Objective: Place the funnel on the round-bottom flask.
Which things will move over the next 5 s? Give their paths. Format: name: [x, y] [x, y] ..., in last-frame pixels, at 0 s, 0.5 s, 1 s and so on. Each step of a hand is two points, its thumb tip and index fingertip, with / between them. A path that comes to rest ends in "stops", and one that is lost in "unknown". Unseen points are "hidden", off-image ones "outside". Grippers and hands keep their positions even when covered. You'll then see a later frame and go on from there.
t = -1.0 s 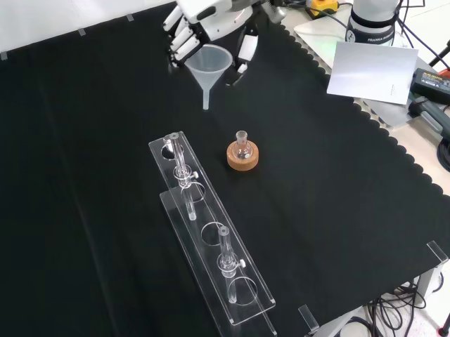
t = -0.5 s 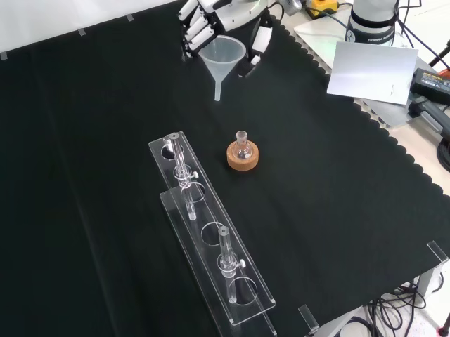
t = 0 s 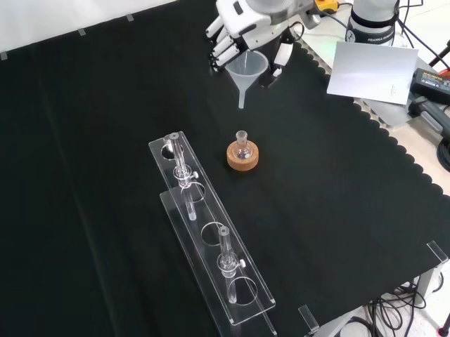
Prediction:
translucent plastic funnel: [245, 72] [248, 80] [246, 90] [244, 100] [242, 107] [242, 112] [243, 117] [243, 121] stops
white five-fingered robot hand: [265, 84]/[214, 71] [268, 94]/[217, 82] [266, 103]/[217, 93] [262, 112]/[215, 103] [260, 118]/[215, 111] [260, 122]/[215, 115] [261, 126]/[215, 119] [261, 129]/[216, 124] [262, 130]/[216, 126] [263, 129]/[215, 126] [266, 130]/[213, 126]

